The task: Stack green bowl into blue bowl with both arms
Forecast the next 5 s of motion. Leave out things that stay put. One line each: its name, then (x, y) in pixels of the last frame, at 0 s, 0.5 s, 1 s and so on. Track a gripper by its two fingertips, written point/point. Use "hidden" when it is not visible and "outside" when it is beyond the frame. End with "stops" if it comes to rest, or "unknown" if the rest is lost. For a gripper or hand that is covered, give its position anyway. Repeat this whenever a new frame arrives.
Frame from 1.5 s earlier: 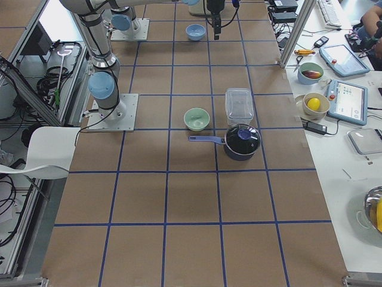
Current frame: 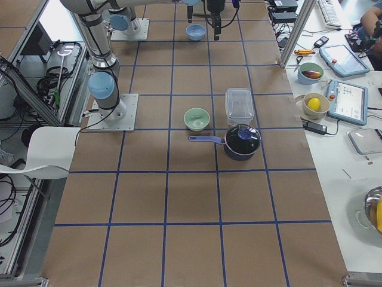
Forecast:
blue bowl: (195, 32) (195, 32) (195, 32) (196, 33) hidden (207, 50) (207, 56) (208, 63) stops
green bowl: (196, 119) (196, 119) (196, 119) (196, 119) (196, 119) (196, 119) (196, 119) (196, 119) (201, 110) (204, 93) (206, 75)
left gripper: (190, 23)/(190, 20) (193, 34)/(193, 30) (195, 41)/(195, 37) (197, 41)/(197, 39) (203, 43)/(203, 41) (209, 51)/(209, 48) (212, 49)/(212, 45) (215, 46)/(215, 42) (211, 15)/(211, 11) outside outside
right gripper: (217, 41)/(217, 36) (217, 42)/(217, 37) (217, 47)/(217, 42) (216, 63)/(217, 58) (215, 95)/(217, 90) (209, 121)/(213, 117) (203, 125)/(207, 122) (197, 129)/(201, 126) (203, 119)/(205, 118) (204, 101)/(207, 100) (205, 82)/(207, 81)

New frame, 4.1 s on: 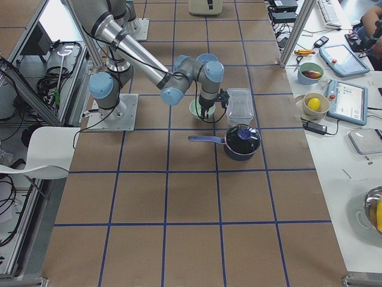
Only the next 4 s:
green bowl: (202, 109) (204, 90) (206, 72) (208, 57) stops
right gripper: (204, 118)/(206, 117) (205, 98)/(207, 97) (206, 79)/(208, 77) (207, 64)/(209, 62) (208, 67)/(211, 63) (214, 56)/(217, 51) (215, 50)/(217, 44) (208, 51)/(210, 46) (206, 51)/(208, 46)

